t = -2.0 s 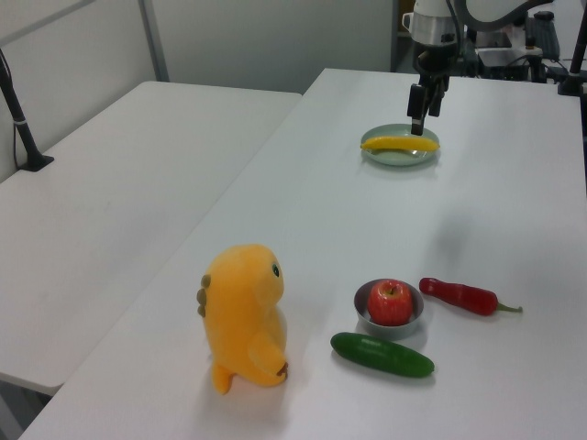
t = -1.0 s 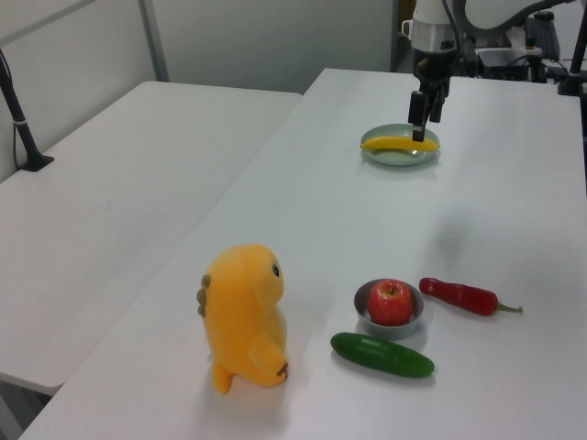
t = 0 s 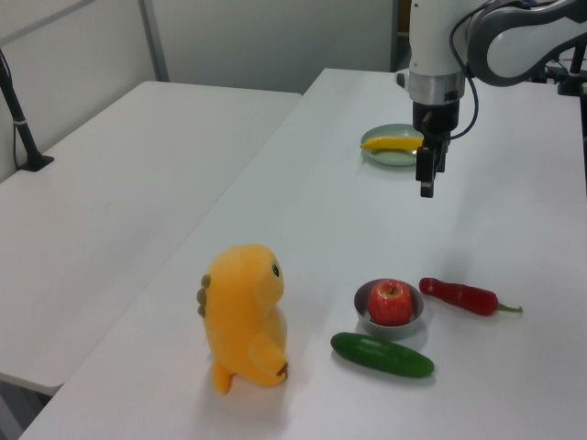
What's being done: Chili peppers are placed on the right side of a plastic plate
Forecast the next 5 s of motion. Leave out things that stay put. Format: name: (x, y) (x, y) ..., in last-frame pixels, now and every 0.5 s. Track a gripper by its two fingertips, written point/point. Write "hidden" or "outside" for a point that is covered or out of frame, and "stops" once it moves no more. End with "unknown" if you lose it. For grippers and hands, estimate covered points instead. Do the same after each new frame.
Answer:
red chili pepper: (464, 297) (464, 297) (464, 297) (464, 297) (464, 297) (464, 297) (464, 299) (455, 288) (428, 252) (407, 198) (399, 159)
gripper: (437, 173)/(426, 196) (437, 172)/(426, 195) (451, 196)/(443, 222) (462, 240)/(459, 271) (456, 269)/(450, 300) (461, 284)/(458, 315) (461, 300)/(460, 314) (456, 294)/(455, 307) (427, 254)/(422, 265) (405, 198)/(398, 207) (397, 161)/(390, 167)

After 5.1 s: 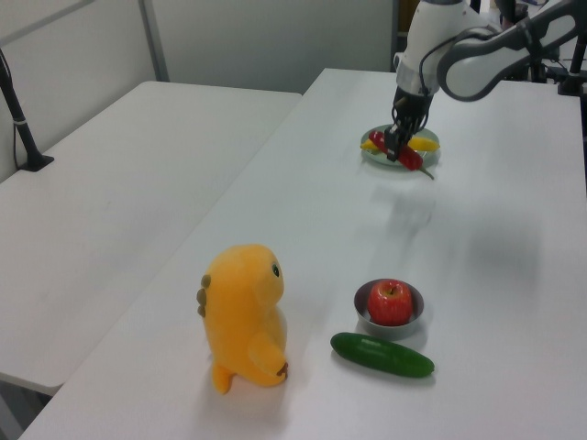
red chili pepper: (398, 152) (406, 121) (422, 91) (435, 99) (429, 99) (423, 103) (421, 116) stops
gripper: (398, 153)/(390, 159) (405, 122)/(400, 129) (420, 91)/(416, 99) (435, 99)/(430, 107) (428, 100)/(423, 108) (422, 104)/(417, 112) (424, 96)/(412, 114) (423, 92)/(410, 112) (439, 83)/(425, 100) (419, 101)/(401, 115) (408, 122)/(394, 139)

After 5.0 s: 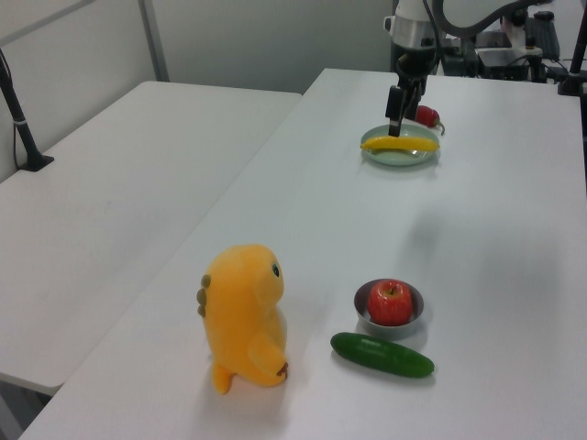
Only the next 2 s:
gripper: (408, 120)/(393, 136) (406, 137)/(396, 156) (406, 138)/(397, 159) (415, 119)/(405, 139) (416, 121)/(406, 140)

